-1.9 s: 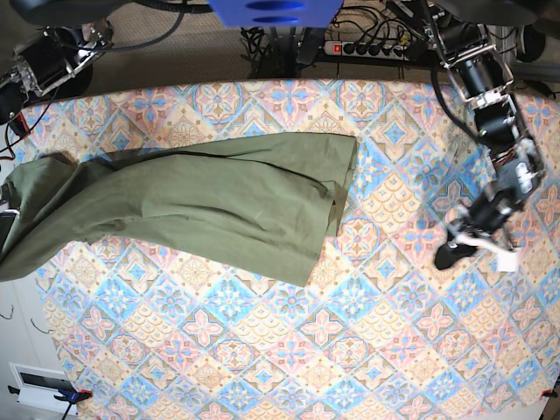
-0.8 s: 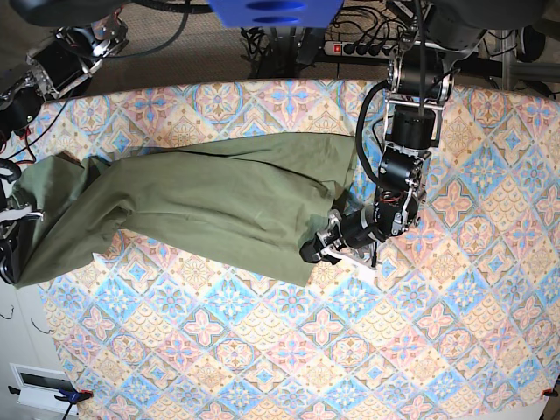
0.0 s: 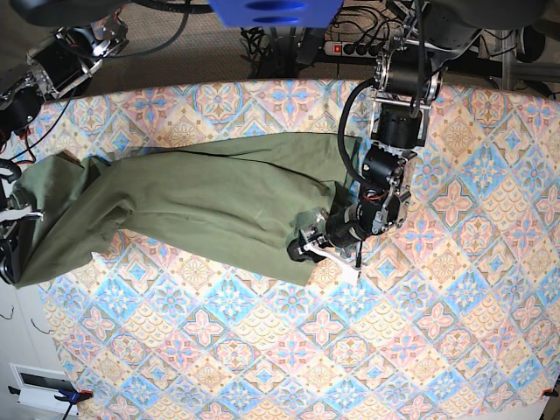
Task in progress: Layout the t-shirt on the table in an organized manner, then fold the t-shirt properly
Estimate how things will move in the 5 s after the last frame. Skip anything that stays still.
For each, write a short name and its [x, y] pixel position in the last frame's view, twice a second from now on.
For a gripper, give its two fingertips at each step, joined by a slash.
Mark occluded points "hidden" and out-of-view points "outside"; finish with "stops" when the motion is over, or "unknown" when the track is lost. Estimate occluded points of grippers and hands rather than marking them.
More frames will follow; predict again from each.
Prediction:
olive green t-shirt: [193, 204] [195, 208] [225, 221] [275, 198] [331, 157] [341, 157] [340, 157] [339, 157] [325, 167] [314, 200] [307, 221]
robot's left gripper: [300, 244]/[287, 250] [301, 268]/[300, 268] [366, 288]/[365, 288] [445, 231]/[444, 231] [523, 210]/[523, 210] [493, 255]/[493, 255] [484, 246]/[481, 251] [481, 231]/[475, 238] [481, 232]/[475, 239] [472, 238]/[466, 246] [471, 264]/[459, 277]
robot's right gripper: [19, 272]/[18, 272] [19, 272]/[18, 272] [18, 271]/[17, 271] [29, 214]/[28, 214] [18, 245]/[17, 245] [116, 263]/[115, 263] [175, 197]/[164, 202] [211, 196]/[199, 202] [187, 223]/[185, 223] [165, 340]/[164, 339] [175, 357]/[173, 357]

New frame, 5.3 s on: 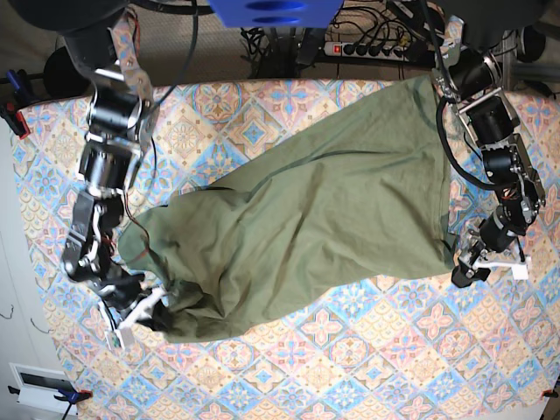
olive green t-shirt: [306, 219] [306, 228] [306, 238] [321, 246] [335, 253] [338, 255] [338, 255] [338, 255] [338, 255] [338, 255] [337, 260]
robot's left gripper: [464, 262]/[452, 279] [427, 251]/[412, 261] [451, 309]/[450, 309] [507, 309]/[502, 315] [492, 238]/[472, 254] [500, 166]/[482, 177] [492, 151]/[476, 163] [490, 149]/[473, 161] [479, 152]/[463, 163] [460, 158]/[456, 161] [498, 216]/[497, 217]
robot's right gripper: [172, 323]/[170, 323] [138, 261]/[123, 264] [135, 228]/[120, 232] [135, 213]/[121, 217] [157, 212]/[143, 220] stops

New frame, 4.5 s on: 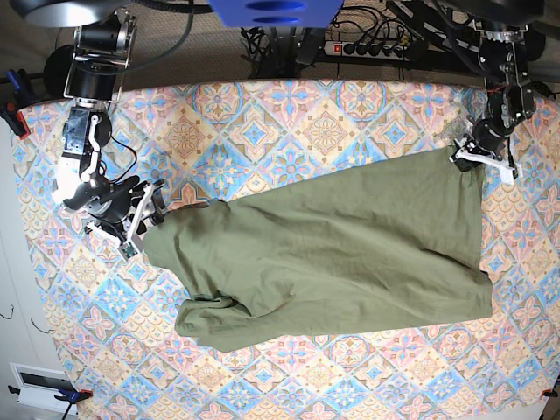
olive green t-shirt: [338, 255] [337, 260] [337, 264] [339, 266] [340, 275] [328, 295] [328, 302] [333, 299] stops
robot's left gripper: [460, 158]/[456, 161] [498, 216]/[497, 217] [496, 219]/[496, 220] [494, 233]/[493, 234] [495, 230]/[495, 231] [500, 273]/[500, 274] [494, 268]/[494, 269] [494, 254]/[493, 259] [486, 234]/[475, 251] [473, 234]/[463, 257] [473, 258]/[470, 265]
robot's right gripper: [157, 211]/[143, 218] [158, 212]/[144, 220] [159, 213]/[145, 220] [172, 211]/[158, 217] [187, 225]/[184, 226] [129, 288]/[127, 288] [183, 311]/[176, 311] [187, 265]/[169, 271] [182, 253]/[164, 259] [182, 243]/[165, 249] [182, 243]/[164, 248]

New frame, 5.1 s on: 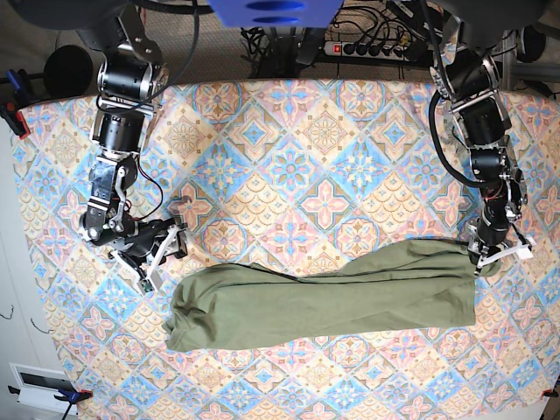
olive green t-shirt: [333, 300] [340, 290] [354, 279] [361, 273] [361, 273] [361, 273] [364, 272] [368, 272] stops
robot's left gripper: [472, 260]/[471, 263] [463, 237]/[463, 238] [481, 190]/[475, 201] [504, 169]/[498, 194] [502, 182]/[498, 207] [503, 212]/[503, 212] [521, 244]/[521, 244] [531, 237]/[531, 238] stops
robot's right gripper: [182, 243]/[164, 249] [182, 243]/[164, 249] [182, 243]/[165, 249] [183, 243]/[165, 249] [183, 243]/[165, 249] [183, 243]/[166, 249] [186, 234]/[172, 238] [186, 278]/[169, 282] [198, 278]/[182, 282] [208, 278]/[192, 283] [211, 282]/[205, 284]

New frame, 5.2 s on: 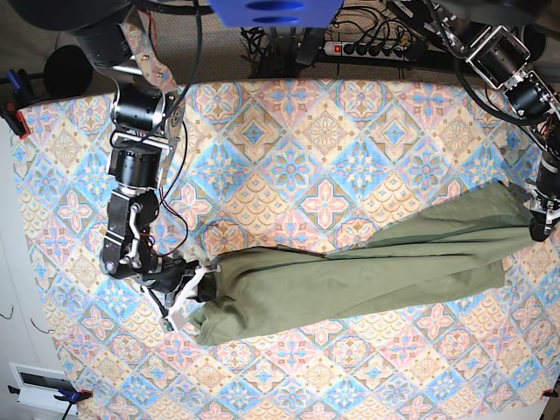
olive green t-shirt: [372, 271] [341, 296] [304, 366] [278, 375] [296, 275] [289, 256] [282, 232] [285, 224] stops
robot's left gripper: [531, 237]/[531, 238] [520, 306]/[520, 307] outside [490, 401]/[490, 401] [489, 251]/[489, 252] [494, 209]/[494, 210] [486, 192]/[485, 192] [472, 175]/[467, 181] stops
robot's right gripper: [211, 286]/[209, 286] [133, 331]/[131, 332] outside [89, 383]/[87, 383] [109, 278]/[106, 279] [106, 192]/[104, 193] [92, 188]/[89, 189] [106, 191]/[93, 194] [112, 164]/[96, 170] [130, 142]/[115, 145] [148, 153]/[134, 155]

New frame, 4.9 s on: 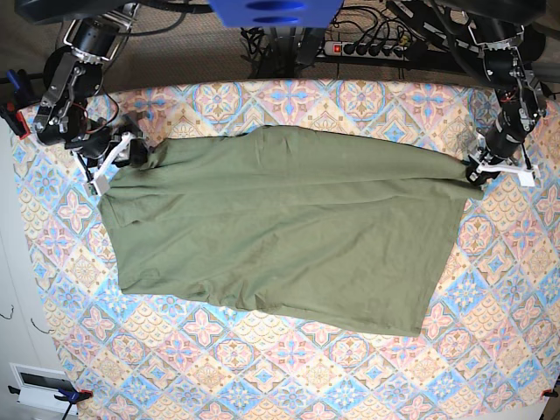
olive green t-shirt: [286, 223] [286, 223] [286, 223] [286, 223] [284, 222] [283, 222] [286, 207] [288, 191] [280, 200] [275, 194] [275, 190]
robot's left gripper: [472, 172]/[467, 179] [472, 172]/[467, 179] [472, 172]/[467, 179] [472, 173]/[467, 179] [478, 161]/[461, 174] [473, 155]/[458, 171] [480, 142]/[480, 142] [482, 111]/[481, 112] [469, 177]/[468, 177] [497, 170]/[497, 170] [503, 173]/[503, 173]
robot's right gripper: [145, 150]/[132, 152] [156, 151]/[144, 153] [160, 157]/[148, 159] [153, 152]/[151, 152] [141, 142]/[138, 143] [142, 136]/[139, 137] [125, 118]/[122, 119] [128, 72]/[125, 72] [103, 117]/[101, 118] [97, 110]/[95, 111] [87, 81]/[84, 82]

